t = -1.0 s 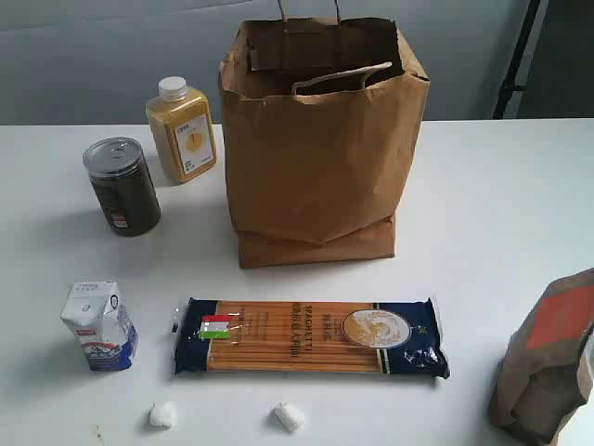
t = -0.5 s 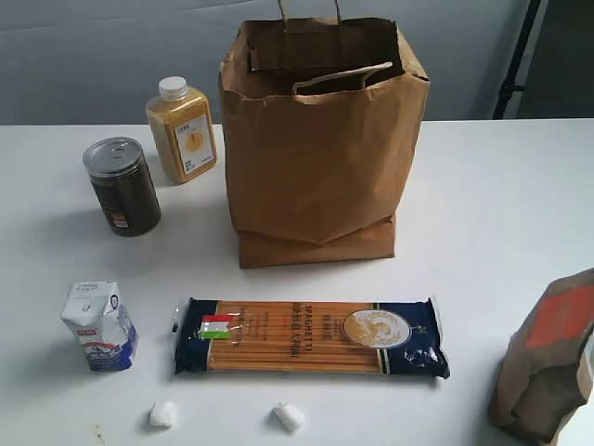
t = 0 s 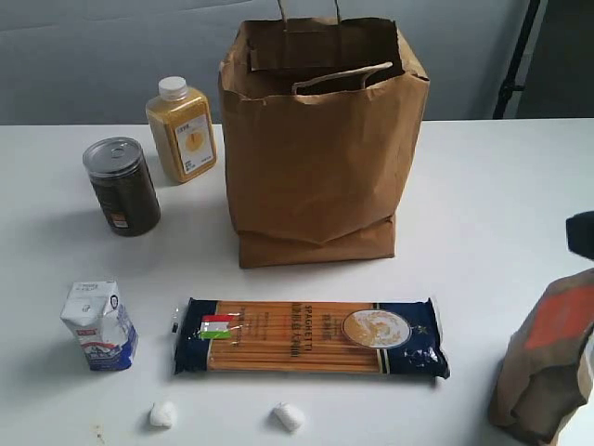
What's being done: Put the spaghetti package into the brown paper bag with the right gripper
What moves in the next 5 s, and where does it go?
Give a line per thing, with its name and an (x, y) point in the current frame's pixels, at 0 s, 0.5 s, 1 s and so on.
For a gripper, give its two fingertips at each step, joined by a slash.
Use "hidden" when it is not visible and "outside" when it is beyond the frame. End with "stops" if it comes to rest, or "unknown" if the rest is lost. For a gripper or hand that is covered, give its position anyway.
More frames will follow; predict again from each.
spaghetti package: (311, 337) (311, 337) (311, 337) (311, 337) (311, 337) (221, 268) (261, 98) (329, 22) (327, 79) (326, 128) (327, 149)
brown paper bag with handles: (321, 142) (321, 142) (321, 142) (321, 142) (321, 142) (321, 142) (321, 142) (324, 144) (335, 151) stops
robot's right gripper: (571, 238)/(571, 238) (458, 341)/(461, 338) (294, 380)/(339, 290) (274, 375)/(299, 290) (291, 381)/(308, 310) (205, 289)/(224, 256) outside outside (315, 90)/(340, 72) (309, 103)/(352, 70) (308, 26)/outside

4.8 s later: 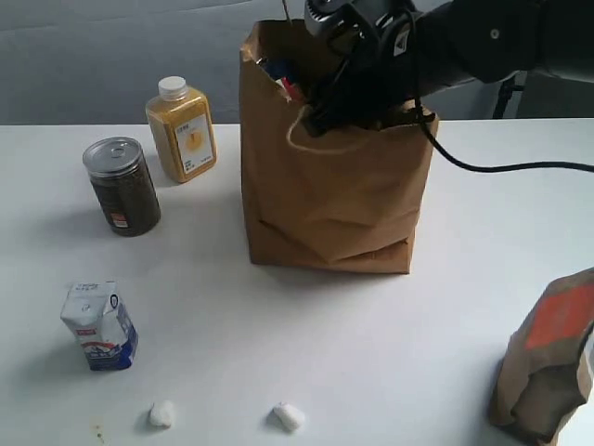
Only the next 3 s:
robot's right gripper: (313, 110)/(356, 76) outside outside outside outside stops

